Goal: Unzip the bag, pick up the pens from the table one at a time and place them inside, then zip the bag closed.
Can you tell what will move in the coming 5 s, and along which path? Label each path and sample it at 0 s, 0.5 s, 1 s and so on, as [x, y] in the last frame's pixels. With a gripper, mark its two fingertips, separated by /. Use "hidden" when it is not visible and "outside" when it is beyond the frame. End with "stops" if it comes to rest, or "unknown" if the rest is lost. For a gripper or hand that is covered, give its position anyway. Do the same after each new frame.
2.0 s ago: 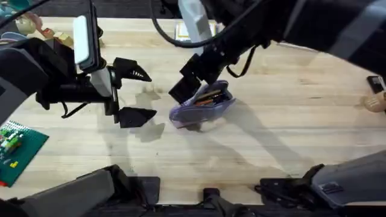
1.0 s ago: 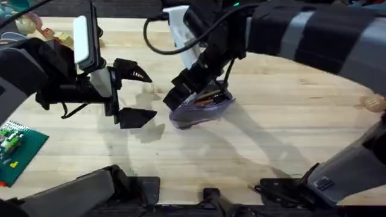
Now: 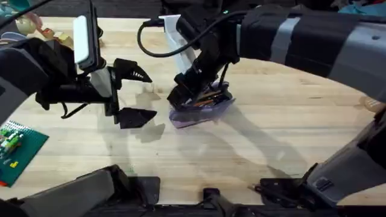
robot's left gripper: [152, 81]/[158, 109] [152, 81]/[158, 109] [152, 81]/[158, 110] [153, 79]/[160, 108] [163, 86]/[168, 111] [176, 89]/[178, 109] [180, 97]/[180, 97] [180, 97]/[180, 98] [180, 98]/[180, 98] [180, 98]/[180, 98] [179, 87]/[182, 110]
robot's right gripper: [175, 105]/[179, 102] [179, 99]/[179, 99] [183, 89]/[183, 89] [184, 78]/[184, 78] [182, 77]/[182, 77] [182, 77]/[182, 77] [182, 77]/[182, 77] [205, 69]/[206, 69] [224, 59]/[224, 59] [195, 69]/[214, 61] [183, 74]/[202, 63]

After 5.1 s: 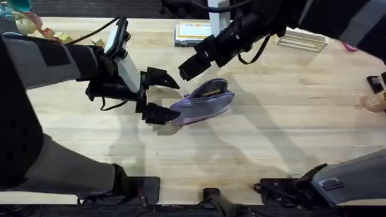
robot's left gripper: [179, 87]/[182, 110] [164, 82]/[168, 102] [153, 82]/[155, 105] [153, 82]/[154, 106] [153, 81]/[154, 106] [153, 81]/[154, 106] [153, 81]/[154, 106] [153, 81]/[154, 106] [158, 81]/[158, 106] [178, 89]/[176, 110] [187, 101]/[187, 101]
robot's right gripper: [183, 74]/[202, 62] [176, 83]/[194, 67] [174, 92]/[190, 75] [176, 101]/[192, 85] [173, 106]/[188, 93] [178, 104]/[183, 100] [180, 103]/[180, 103] [186, 94]/[186, 94] [189, 85]/[189, 85] stops

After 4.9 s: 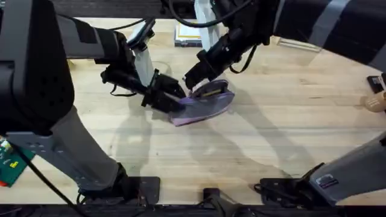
robot's right gripper: [188, 84]/[188, 84] [197, 77]/[197, 77] [230, 61]/[230, 61] [233, 53]/[233, 53] [211, 59]/[232, 50] [199, 57]/[225, 53] [192, 60]/[219, 59] [187, 73]/[216, 73] [185, 83]/[214, 83] [186, 88]/[213, 87] [196, 90]/[206, 90]

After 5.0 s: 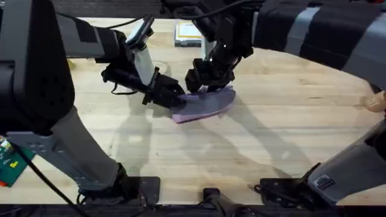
robot's right gripper: [196, 90]/[206, 90] [204, 90]/[204, 90] [211, 81]/[211, 81] [235, 73]/[235, 73] [249, 65]/[249, 65] [226, 50]/[249, 51] [220, 51]/[234, 28] [223, 54]/[231, 23] [227, 62]/[231, 30] [227, 75]/[225, 44] [221, 83]/[217, 56]

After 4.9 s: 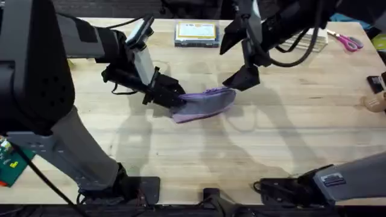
robot's right gripper: [222, 81]/[219, 53] [214, 86]/[212, 61] [211, 91]/[209, 69] [210, 94]/[209, 76] [210, 92]/[210, 85] [210, 93]/[210, 84] [211, 93]/[210, 84] [210, 87]/[210, 87] [212, 87]/[212, 87] [235, 77]/[235, 77] [255, 74]/[255, 74]

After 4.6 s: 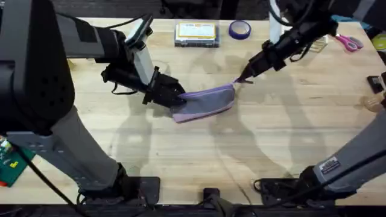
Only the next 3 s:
robot's left gripper: [188, 98]/[188, 98] [188, 98]/[188, 98] [188, 98]/[188, 98] [188, 98]/[188, 98] [189, 88]/[186, 110] [189, 88]/[186, 109] [171, 52]/[172, 80]
robot's right gripper: [239, 76]/[239, 76] [255, 75]/[255, 75] [254, 71]/[256, 62] [265, 75]/[271, 53] [261, 81]/[265, 55] [267, 74]/[274, 44] [279, 69]/[294, 32]

